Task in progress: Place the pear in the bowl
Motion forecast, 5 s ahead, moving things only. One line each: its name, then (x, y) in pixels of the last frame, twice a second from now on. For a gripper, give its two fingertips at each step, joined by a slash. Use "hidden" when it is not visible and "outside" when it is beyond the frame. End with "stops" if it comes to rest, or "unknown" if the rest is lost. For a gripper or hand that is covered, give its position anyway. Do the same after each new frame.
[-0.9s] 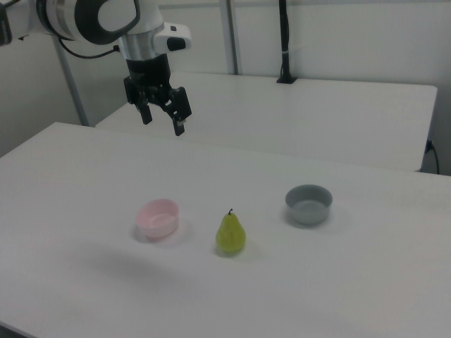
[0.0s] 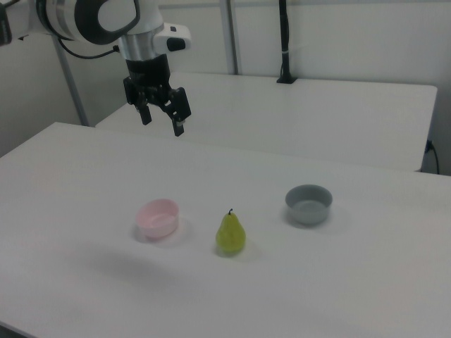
green pear: (230, 234) (230, 234) (230, 234) (230, 234) (230, 234) (230, 234) (230, 231) (226, 220) (219, 206) (197, 181) (176, 156)
gripper: (179, 134)/(150, 124) (187, 134)/(154, 127) (217, 148)/(180, 146) (241, 186)/(204, 183) (243, 212)/(209, 207) (247, 230)/(214, 225) (241, 238)/(217, 234) (240, 235)/(217, 232) (234, 211)/(210, 208) (225, 175)/(199, 171) (202, 154)/(176, 150)

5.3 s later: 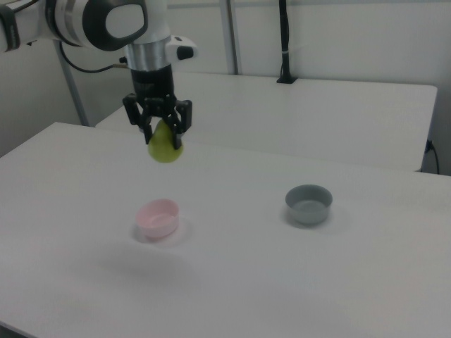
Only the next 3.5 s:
green pear: (165, 142) (161, 173) (158, 195) (157, 204) (155, 214) stops
gripper: (179, 147)/(154, 143) (169, 179)/(145, 175) (170, 201)/(148, 198) (169, 212)/(148, 209) (167, 215)/(145, 212) (172, 197)/(143, 191) (172, 164)/(140, 157) (180, 140)/(148, 132)

